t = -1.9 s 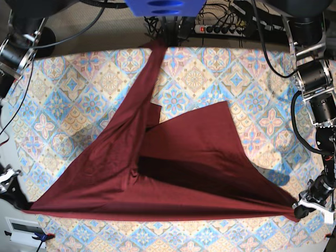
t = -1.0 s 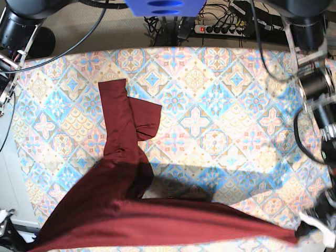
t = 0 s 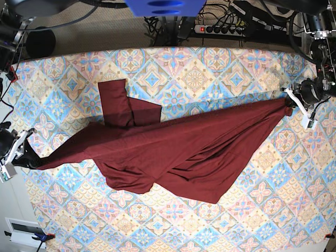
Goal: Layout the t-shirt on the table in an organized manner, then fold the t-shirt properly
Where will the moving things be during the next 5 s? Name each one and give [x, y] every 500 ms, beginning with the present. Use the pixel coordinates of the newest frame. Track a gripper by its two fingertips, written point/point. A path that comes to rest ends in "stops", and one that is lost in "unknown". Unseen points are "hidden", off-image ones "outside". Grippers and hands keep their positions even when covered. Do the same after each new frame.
dark red long-sleeved shirt: [169, 144] [165, 136] [163, 132] stops
robot's left gripper: [287, 106]/[286, 106] [309, 114]/[299, 114] [244, 157]/[234, 156] [248, 156]/[238, 157] [243, 156]/[234, 158] [237, 162]/[236, 162] [239, 170]/[238, 170] [228, 156]/[225, 156] [233, 153]/[229, 153] [233, 146]/[227, 145] [229, 167]/[228, 167]
robot's right gripper: [39, 162]/[39, 162] [35, 156]/[34, 157] [33, 152]/[32, 153] stops

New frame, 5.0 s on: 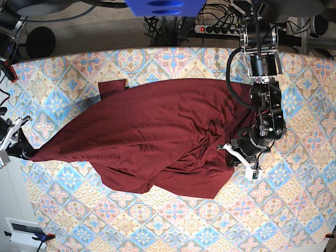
dark red long-sleeved shirt: [162, 134] [158, 134] [158, 134] [158, 134] [158, 134] [158, 134] [159, 136] [161, 137] [170, 140] [186, 144] [193, 136]
robot's left gripper: [229, 167]/[228, 167] [225, 146]/[219, 144] [226, 154]/[223, 153] [241, 171]/[240, 171] [241, 145]/[232, 145] [230, 143]/[221, 143] [226, 146]/[220, 146] [228, 181]/[227, 181] [281, 232]/[281, 232] [334, 222]/[334, 222] outside
robot's right gripper: [33, 153]/[32, 153] [30, 151]/[30, 152] [31, 151]/[30, 151] [31, 151]/[30, 151] [31, 151]/[30, 151] [31, 151]/[30, 151] [31, 151]/[30, 152] [31, 151]/[30, 152] [36, 127]/[35, 127] [40, 86]/[39, 86] [66, 78]/[65, 78]

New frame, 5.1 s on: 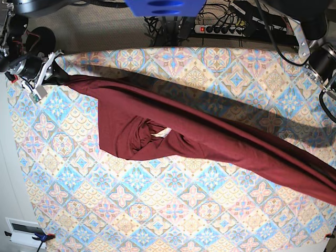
dark red long-sleeved shirt: [194, 134] [184, 114] [184, 111] [185, 109] [185, 109] [185, 109] [186, 110] [191, 119] [188, 149] [197, 137] [205, 125]
robot's left gripper: outside outside [333, 157]/[333, 157] outside outside outside outside outside outside outside outside
robot's right gripper: [66, 77]/[66, 78] [73, 68]/[71, 70] [63, 89]/[57, 93] [117, 114]/[112, 120] [135, 107]/[128, 114] [135, 108]/[129, 114] [135, 107]/[130, 111] [113, 145]/[113, 146] [37, 161]/[36, 161] [31, 143]/[30, 144] [45, 148]/[45, 149]

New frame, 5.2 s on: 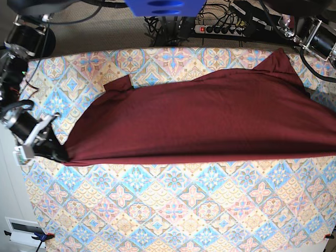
dark red long-sleeved shirt: [209, 120] [210, 111] [209, 109] [209, 109] [208, 110] [207, 110] [205, 111] [198, 121] [203, 118] [211, 110] [210, 107]
robot's left gripper: outside [334, 143]/[333, 143] [335, 139]/[328, 144] [328, 130]/[322, 136] [323, 132]/[316, 137] [316, 126]/[309, 131] [315, 124]/[309, 129] [315, 124]/[308, 129] [319, 138]/[311, 143] [273, 176]/[263, 178] [185, 160]/[175, 158]
robot's right gripper: [68, 156]/[67, 156] [82, 133]/[82, 133] [94, 137]/[88, 140] [118, 159]/[113, 163] [140, 148]/[133, 154] [147, 142]/[140, 148] [143, 167]/[143, 167] [121, 192]/[121, 192] [124, 128]/[124, 128] [105, 78]/[105, 78] [104, 69]/[104, 70]

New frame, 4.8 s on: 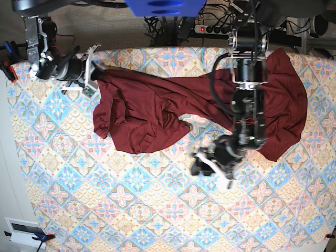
dark red long-sleeved shirt: [210, 106] [210, 108] [211, 110] [211, 115] [214, 125] [211, 129] stops
robot's left gripper: [202, 175]/[191, 174] [175, 147]/[166, 145] [169, 147]/[168, 147] [232, 196]/[231, 196] [302, 217]/[301, 217] [284, 250]/outside [269, 191]/[259, 193] [293, 147]/[284, 150] [287, 138]/[278, 140] [283, 140]/[274, 142] [275, 148]/[272, 149]
robot's right gripper: [103, 70]/[103, 70] [104, 74]/[104, 74] [104, 77]/[104, 78] [103, 90]/[103, 90] [113, 92]/[113, 92] [113, 92]/[113, 93] [113, 93]/[113, 93] [114, 92]/[114, 92] [114, 92]/[114, 92] [114, 92]/[114, 92] [114, 95]/[114, 95]

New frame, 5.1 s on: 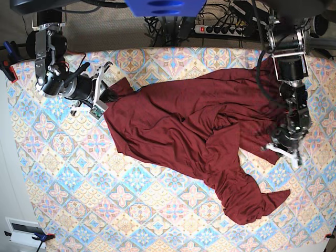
dark red long-sleeved shirt: [210, 130] [213, 130] [214, 129] [214, 129] [214, 129] [214, 129] [214, 129] [214, 129] [190, 132] [185, 132] [185, 132]
robot's left gripper: [282, 157]/[280, 157] [321, 176]/[319, 177] outside [305, 160]/[303, 161] [284, 139]/[277, 142] [281, 138]/[274, 140] [279, 137]/[271, 140] [279, 137]/[271, 140] [276, 138]/[268, 141] [280, 151]/[272, 153] [292, 159]/[284, 164]
robot's right gripper: [114, 96]/[114, 96] [114, 95]/[114, 96] [113, 101]/[113, 101] [126, 150]/[121, 157] [136, 144]/[130, 151] [126, 159]/[119, 165] [125, 145]/[117, 151] [123, 142]/[123, 143] [62, 130]/[61, 130] [60, 126]/[56, 128] [67, 133]/[62, 136]

